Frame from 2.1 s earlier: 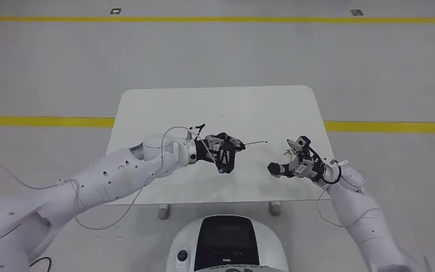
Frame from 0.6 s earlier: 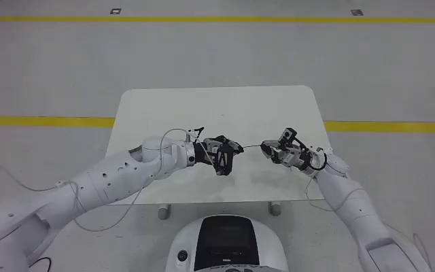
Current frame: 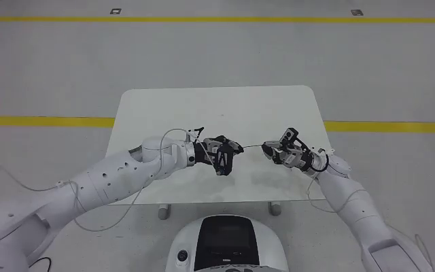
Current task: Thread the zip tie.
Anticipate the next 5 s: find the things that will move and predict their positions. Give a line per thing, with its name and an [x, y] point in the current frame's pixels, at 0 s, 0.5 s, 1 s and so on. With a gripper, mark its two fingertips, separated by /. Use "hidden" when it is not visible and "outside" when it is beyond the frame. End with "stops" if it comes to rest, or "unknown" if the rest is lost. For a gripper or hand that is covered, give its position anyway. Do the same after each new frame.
black zip tie: [251, 146] [251, 146] [251, 146] [252, 147] [253, 147] [257, 148] [259, 150] [261, 151] [263, 152] stops
robot's left gripper: [242, 147]/[242, 147] [242, 147]/[242, 147] [242, 147]/[242, 147] [242, 147]/[242, 147] [241, 129]/[237, 165] [230, 124]/[237, 169] [232, 125]/[243, 169] [226, 126]/[244, 161] [233, 151]/[252, 167] [233, 172]/[242, 171] [233, 176]/[239, 170]
robot's right gripper: [265, 141]/[261, 146] [265, 141]/[261, 146] [264, 140]/[261, 145] [262, 143]/[262, 144] [266, 143]/[266, 143] [268, 145]/[268, 145] [270, 145]/[270, 145] [274, 147]/[274, 147] stops

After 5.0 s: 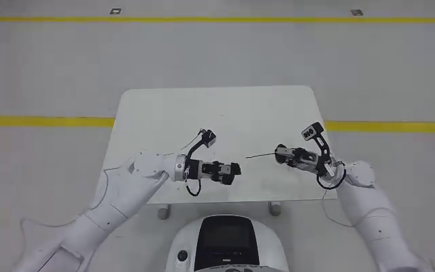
black zip tie: [262, 155] [254, 159] [251, 159] [248, 156] [250, 158] [250, 158] [248, 161] [246, 163] [245, 165] [245, 168] [244, 170]
robot's left gripper: [233, 176]/[239, 170] [241, 176]/[252, 161] [246, 178]/[252, 157] [249, 179]/[254, 158] [249, 179]/[251, 156] [250, 176]/[250, 153] [250, 177]/[251, 154] [251, 178]/[253, 156] [255, 172]/[257, 167] stops
robot's right gripper: [275, 150]/[274, 150] [267, 153]/[266, 153] [263, 153]/[263, 153] [260, 151]/[260, 151] [262, 153]/[262, 153] [262, 152]/[262, 152] [262, 157]/[262, 157] [258, 157]/[258, 158] [257, 160]/[257, 160] [255, 164]/[255, 165] [254, 166]/[254, 167]

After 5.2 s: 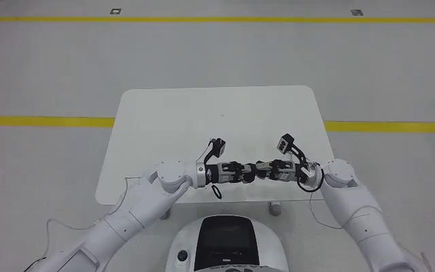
robot's right gripper: [254, 167]/[253, 167] [255, 167]/[254, 167] [254, 167]/[254, 168] [254, 168]/[254, 169] [255, 168]/[255, 169] [255, 167]/[255, 168] [255, 167]/[255, 167] [255, 167]/[255, 168] [255, 167]/[255, 167] [256, 166]/[255, 167] [274, 150]/[264, 169]

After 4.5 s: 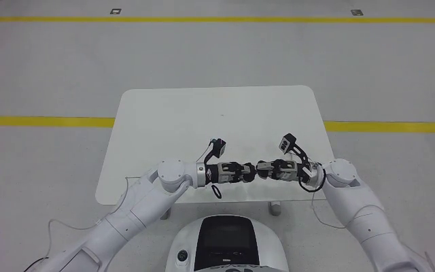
black zip tie: [244, 171] [242, 167] [238, 163] [230, 156] [229, 161] [226, 168] [226, 171] stops
robot's left gripper: [255, 171]/[255, 171] [253, 165]/[253, 165] [248, 159]/[248, 159] [240, 153]/[240, 153] [240, 158]/[240, 158] [235, 172]/[235, 172] [237, 170]/[237, 170] stops
robot's right gripper: [256, 166]/[255, 167] [274, 150]/[264, 169] [276, 149]/[265, 170] [276, 149]/[265, 170] [276, 149]/[265, 170] [276, 149]/[265, 170] [276, 149]/[265, 170] [276, 149]/[265, 170] [279, 145]/[271, 166] [284, 139]/[298, 159] [282, 137]/[302, 156]

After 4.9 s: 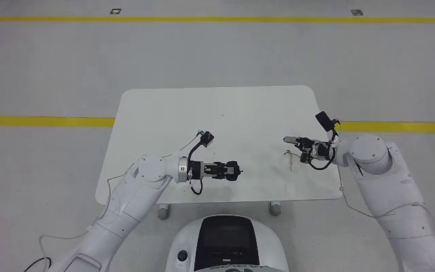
robot's right gripper: [283, 137]/[302, 156] [276, 145]/[307, 150] [272, 152]/[304, 152] [270, 154]/[301, 156] [270, 150]/[301, 154] [271, 152]/[303, 155] [275, 151]/[308, 153] [286, 155]/[306, 157] [294, 158]/[295, 158] [293, 160]/[293, 160] [292, 161]/[294, 161]

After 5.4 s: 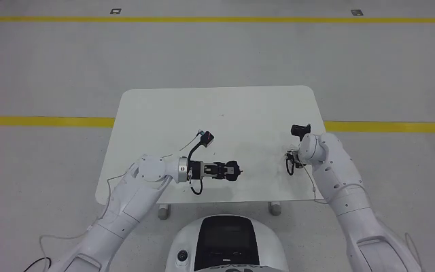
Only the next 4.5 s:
robot's right gripper: [291, 161]/[295, 161] [290, 160]/[296, 161] [291, 159]/[295, 160] [292, 160]/[296, 161] [292, 160]/[296, 161] [292, 161]/[295, 161] [293, 161]/[294, 161] [297, 158]/[297, 158] [296, 153]/[297, 153] [291, 149]/[291, 149]

